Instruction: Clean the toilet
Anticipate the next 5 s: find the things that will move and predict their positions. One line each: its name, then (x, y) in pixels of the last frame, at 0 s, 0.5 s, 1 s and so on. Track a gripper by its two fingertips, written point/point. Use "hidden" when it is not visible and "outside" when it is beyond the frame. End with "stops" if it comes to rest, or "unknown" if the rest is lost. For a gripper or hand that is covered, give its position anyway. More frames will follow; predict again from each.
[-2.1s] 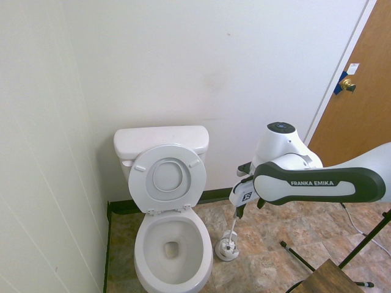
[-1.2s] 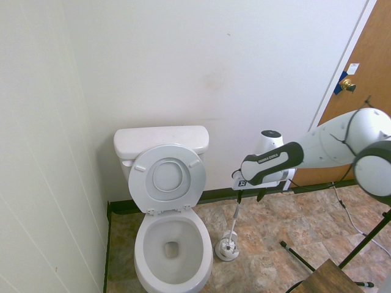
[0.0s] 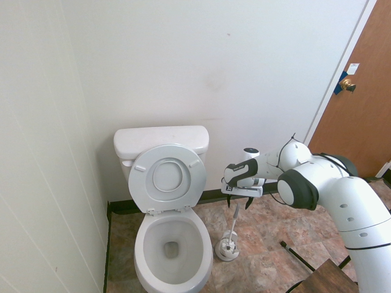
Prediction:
white toilet brush: (232, 233) (232, 233) (232, 233) (232, 233) (232, 233) (233, 233) (234, 234) (237, 238) (249, 232) (254, 223) (248, 211)
robot gripper: (229, 208)/(246, 209) (228, 210)/(244, 212) (226, 211)/(242, 213) (227, 211)/(242, 213) (230, 212)/(239, 213) (235, 213)/(241, 214) (239, 216)/(243, 216) (246, 222)/(250, 222) (256, 212)/(261, 213) (261, 201)/(267, 201) (256, 186)/(261, 187)

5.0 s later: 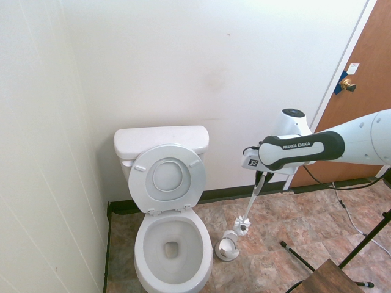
white toilet brush: (248, 211) (218, 214) (185, 221) (171, 226) (165, 225) (160, 228) (156, 232) (161, 240) (170, 246) (182, 243) (188, 236)
robot gripper: (256, 186)/(261, 187) (224, 190)/(229, 190) (188, 197)/(192, 197) (171, 203)/(175, 203) (164, 205)/(168, 206) (157, 209)/(161, 210) (151, 214)/(155, 214) (158, 224)/(163, 225) (171, 232)/(175, 233) (190, 226)/(194, 228) (199, 217)/(203, 219)

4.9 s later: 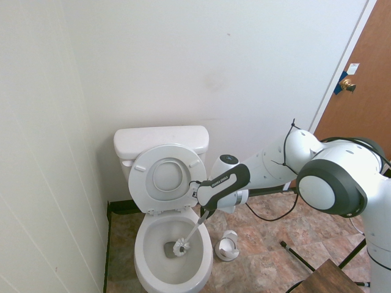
white toilet brush: (189, 236) (178, 234) (167, 232) (166, 227) (176, 220) (205, 209) (236, 205) (238, 210) (236, 220) (235, 225) (235, 227)
robot gripper: (201, 218)/(205, 220) (184, 214)/(188, 215) (166, 210)/(171, 211) (164, 205)/(168, 205) (176, 197)/(181, 197) (208, 186)/(213, 187) (240, 183)/(245, 185) (240, 188)/(245, 190) (238, 199)/(243, 200) (237, 204)/(241, 205) (237, 205)/(241, 206)

